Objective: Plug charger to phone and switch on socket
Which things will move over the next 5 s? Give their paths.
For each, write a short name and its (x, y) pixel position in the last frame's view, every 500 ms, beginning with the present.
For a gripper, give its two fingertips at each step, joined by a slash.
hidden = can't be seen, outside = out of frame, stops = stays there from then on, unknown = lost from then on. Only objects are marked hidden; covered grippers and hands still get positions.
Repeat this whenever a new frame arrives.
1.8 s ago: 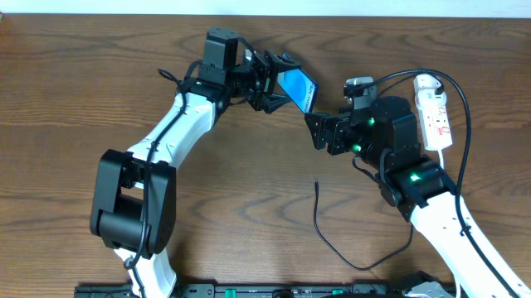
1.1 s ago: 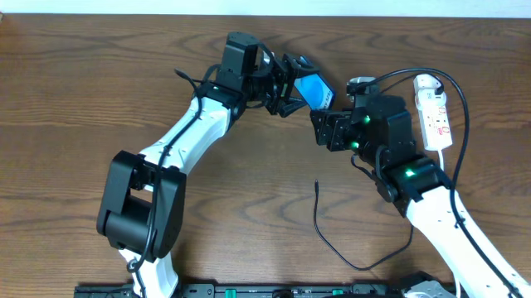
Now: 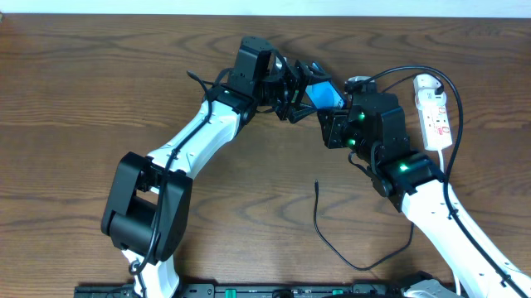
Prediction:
blue-screen Galaxy phone: (325, 92) (325, 93) (325, 93) (330, 88) (339, 74) (338, 68) (328, 57) (316, 58) stops
robot's left gripper: (318, 104)/(329, 79) (318, 104)/(330, 79) (318, 104)/(330, 79) (317, 106)/(333, 72) (303, 88)/(313, 54) (282, 60)/(288, 27) (292, 56)/(300, 23) (297, 48)/(302, 15) (302, 46)/(304, 21) (302, 38)/(303, 29) (303, 34)/(303, 32)
robot's right gripper: (319, 112)/(333, 111) (325, 111)/(330, 111) (329, 111)/(329, 111) (330, 108)/(330, 108) (356, 92)/(356, 92) (340, 81)/(340, 81) (334, 67)/(334, 67) (318, 73)/(318, 73) stops

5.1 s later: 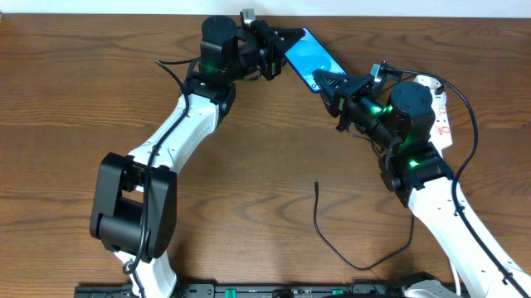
blue-screen Galaxy phone: (314, 60) (313, 62) (257, 46) (218, 62) (195, 74) stops
robot's left gripper: (303, 34)/(303, 32) (303, 35)/(303, 33) (247, 19)/(247, 18) (207, 32)/(207, 31) (200, 39)/(199, 38) stops
robot's right gripper: (315, 74)/(315, 74) (317, 54)/(313, 89) (317, 55)/(315, 89) (307, 68)/(317, 94) (289, 121)/(321, 141) (285, 154)/(322, 166) (291, 187)/(330, 199) (299, 193)/(337, 199) (303, 201)/(333, 205) (302, 196)/(330, 199) (308, 194)/(328, 196)

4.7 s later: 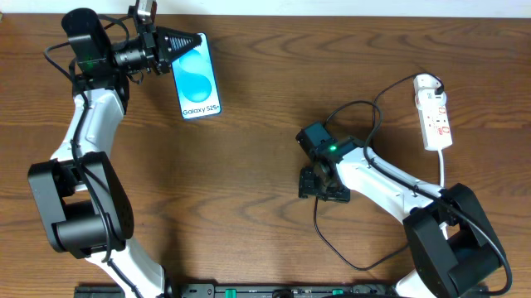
blue-screen Galaxy phone: (196, 76) (196, 76) (196, 76) (196, 76) (196, 76) (196, 76) (196, 76) (196, 76) (196, 76) (195, 69) (195, 59)
black charger cable: (412, 217) (412, 217) (412, 217) (412, 217) (412, 217) (412, 217) (411, 216) (395, 207) (375, 195) (359, 188) (348, 185)
robot's left gripper: (200, 39)/(200, 39) (200, 39)/(200, 39) (200, 39)/(200, 39) (200, 39)/(200, 39) (200, 39)/(200, 39) (200, 39)/(200, 39) (200, 39)/(200, 39) (200, 39)/(200, 39) (200, 39)/(200, 39) (198, 33)/(198, 33) (193, 16)/(192, 16)
robot's right gripper: (305, 193)/(331, 197) (311, 194)/(326, 196) (311, 197)/(324, 199) (313, 197)/(322, 198) (314, 195)/(322, 196) (317, 195)/(319, 195) (318, 195)/(318, 195) (278, 178)/(278, 178) (250, 159)/(250, 159) (241, 147)/(241, 147) (229, 145)/(229, 145)

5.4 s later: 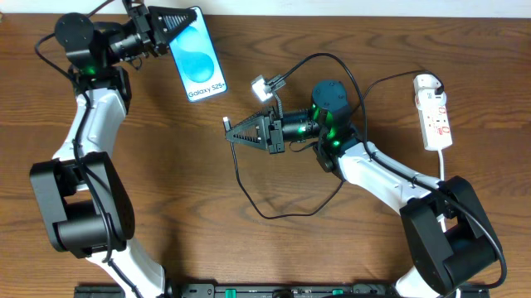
blue-screen Galaxy phone: (197, 55) (212, 60) (215, 62) (219, 64) (223, 66) stops
robot's left gripper: (195, 13)/(195, 13) (215, 20)/(215, 19) (216, 22)/(216, 21) (226, 24)/(226, 24) (229, 25)/(229, 24) stops
robot's right gripper: (227, 137)/(227, 137) (231, 132)/(231, 132) (233, 131)/(233, 131) (233, 131)/(233, 131) (233, 130)/(233, 130) stops

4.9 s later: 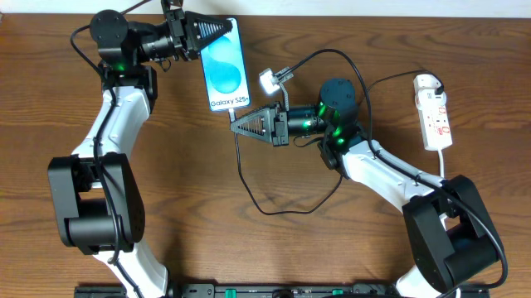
blue-screen Galaxy phone: (224, 65) (224, 65) (224, 65) (212, 66) (201, 67) (183, 67) (175, 74) (185, 93) (195, 125) (196, 151) (193, 156)
black charger cable: (340, 180) (340, 180) (339, 179) (335, 178) (330, 176) (324, 174) (320, 171) (325, 174) (337, 184) (346, 191) (347, 192)
robot's left gripper: (231, 25)/(231, 24) (231, 25)/(231, 25) (231, 26)/(231, 25) (231, 27)/(231, 27) (233, 35)/(232, 35) (185, 26)/(184, 25) (174, 26)/(174, 25) (187, 57)/(186, 57) (194, 101)/(194, 100) (186, 131)/(186, 130) (182, 134)/(183, 133)
robot's right gripper: (232, 126)/(232, 126) (232, 126)/(232, 126) (231, 125)/(231, 125) (231, 126)/(231, 126) (231, 123)/(234, 112) (232, 123)/(236, 115) (255, 119)/(272, 122) (275, 116)/(306, 118) (278, 109)/(309, 110) stops

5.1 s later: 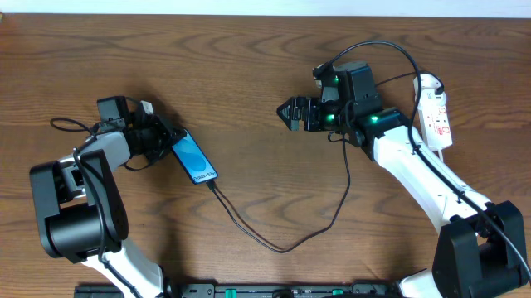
robot's left gripper: (182, 135)/(184, 133) (180, 138)/(186, 130) (178, 139)/(190, 123) (177, 142)/(192, 120) (174, 147)/(191, 123) (172, 152)/(190, 128) (171, 156)/(190, 131) (171, 158)/(188, 132) (170, 161)/(187, 134) stops

